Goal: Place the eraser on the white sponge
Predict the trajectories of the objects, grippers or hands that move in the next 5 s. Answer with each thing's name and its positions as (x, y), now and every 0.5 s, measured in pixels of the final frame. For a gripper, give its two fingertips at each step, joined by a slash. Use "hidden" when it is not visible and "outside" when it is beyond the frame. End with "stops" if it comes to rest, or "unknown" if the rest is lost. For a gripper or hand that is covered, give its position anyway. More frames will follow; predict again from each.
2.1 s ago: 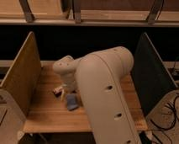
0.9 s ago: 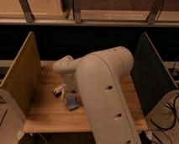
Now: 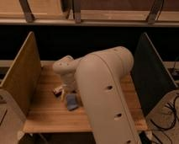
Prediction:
robot's right gripper: (64, 102)/(82, 95) (56, 94)/(72, 84) (48, 89)/(61, 76) (51, 89)/(66, 76) (61, 90)/(76, 80) (65, 88)/(82, 83) (65, 85)/(82, 84) (63, 80)/(79, 85) (63, 79)/(79, 85) (57, 83)/(74, 88) (54, 87)/(70, 90)

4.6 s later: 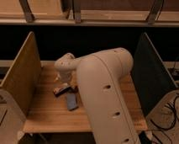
black eraser with red and white label: (63, 89) (63, 89) (63, 88) (63, 86) (63, 84) (70, 91) (72, 97) (71, 100) stops
robot's right gripper: (56, 84)/(73, 88) (53, 88)/(69, 91) (56, 91)/(64, 92) (61, 86)/(62, 87) (64, 83)/(65, 84) (73, 89)/(74, 89) (73, 96)/(74, 96) (70, 99)/(76, 100) stops

